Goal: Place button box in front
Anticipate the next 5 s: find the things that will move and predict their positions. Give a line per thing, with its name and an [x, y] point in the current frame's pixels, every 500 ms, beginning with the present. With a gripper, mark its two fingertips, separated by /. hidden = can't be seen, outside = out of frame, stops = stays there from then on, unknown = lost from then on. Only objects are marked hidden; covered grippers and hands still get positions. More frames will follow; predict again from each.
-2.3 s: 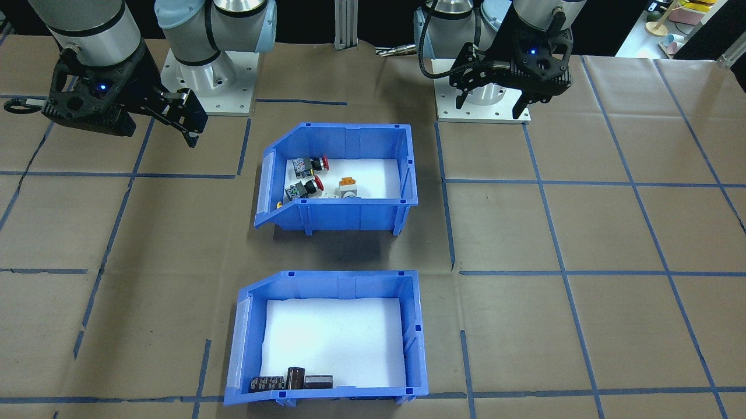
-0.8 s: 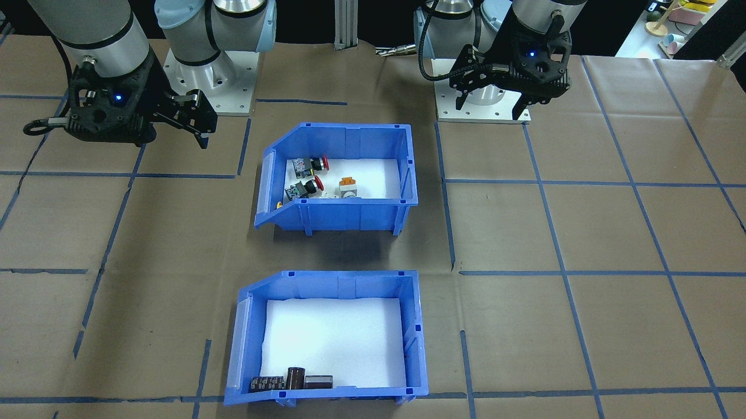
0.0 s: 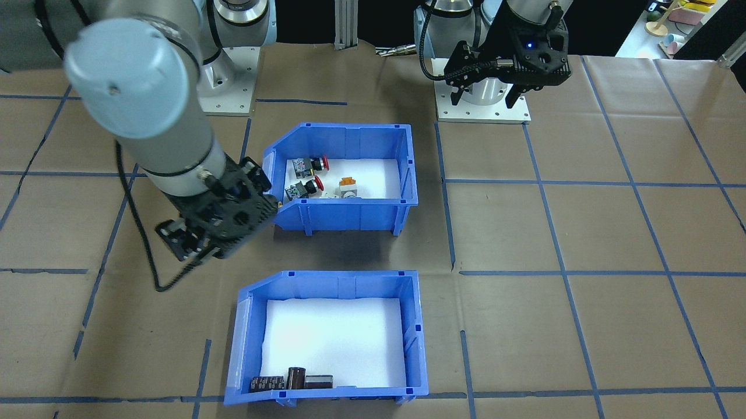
blue bin with push buttons: [339, 180] [339, 180] [339, 180] [339, 180] [339, 180] [339, 180] [339, 180] [340, 177] [340, 179] [340, 192] [341, 238]
blue bin with black cylinders: [330, 338] [330, 338] [330, 338] [330, 338] [330, 338] [328, 337] [323, 337] [260, 343] [180, 334] [98, 294] [77, 268]
left gripper: [219, 257]/[263, 218] [301, 302]/[318, 283] [349, 299]/[354, 289] [358, 303]/[360, 296] [354, 313]/[356, 306] [351, 314]/[354, 307] [350, 304]/[352, 298] [284, 303]/[287, 297] [193, 291]/[197, 284] [91, 250]/[97, 244] [67, 226]/[73, 220]
right gripper: [453, 105]/[509, 108] [427, 105]/[473, 95] [403, 107]/[421, 98] [387, 118]/[394, 110] [373, 131]/[377, 123] [362, 138]/[365, 132] [355, 139]/[357, 134] [351, 141]/[353, 136] [349, 145]/[352, 141] [352, 155]/[355, 150] [356, 197]/[359, 192]

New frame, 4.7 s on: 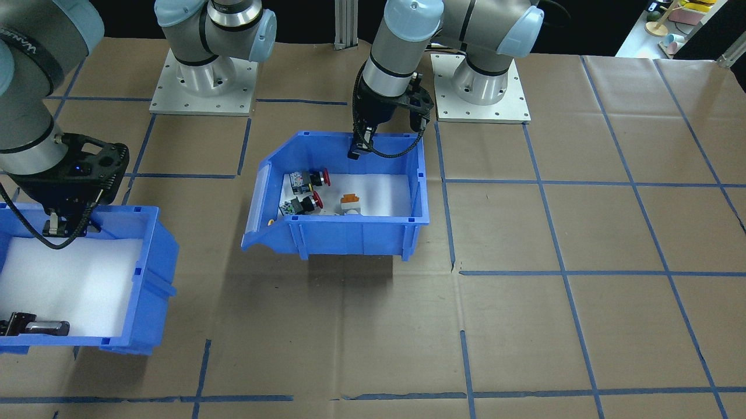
blue bin with push buttons: [340, 197] [342, 260] [342, 310] [338, 331] [331, 337] [325, 333] stops
blue bin with black cylinders: [70, 280] [80, 262] [88, 249] [90, 248] [93, 247] [96, 244] [104, 236] [125, 217] [158, 199] [201, 183] [252, 171]
left gripper: [56, 236]/[62, 230] [73, 220]/[78, 214] [86, 208]/[90, 202] [87, 207]/[92, 202] [89, 207]/[94, 201] [92, 205]/[97, 199] [101, 196]/[105, 190] [125, 177]/[128, 172] [166, 159]/[169, 154] [216, 145]/[218, 140] [273, 135]/[274, 131]
right gripper: [353, 158]/[356, 154] [357, 217]/[360, 212] [359, 265]/[362, 259] [355, 288]/[358, 282] [348, 295]/[352, 289] [342, 294]/[346, 287] [344, 281]/[349, 274] [367, 237]/[380, 228] [427, 177]/[468, 167] [459, 139]/[517, 137] [463, 124]/[526, 137]

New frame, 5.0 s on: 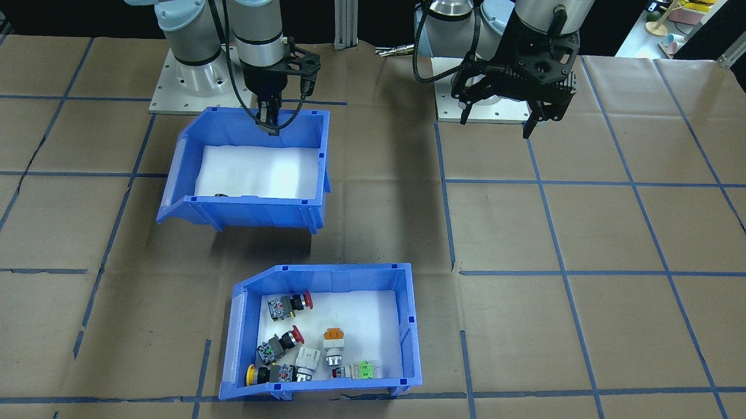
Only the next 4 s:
blue bin with black cylinders: [249, 171] [276, 175] [302, 178] [309, 182] stops
left gripper: [270, 135]/[272, 130] [297, 140]/[298, 135] [323, 144]/[324, 140] [327, 149]/[328, 143] [290, 154]/[304, 143] [233, 158]/[268, 142] [175, 162]/[231, 140] [170, 158]/[210, 135] [181, 152]/[193, 128]
right gripper: [463, 123]/[526, 137] [469, 126]/[531, 137] [475, 130]/[536, 137] stops

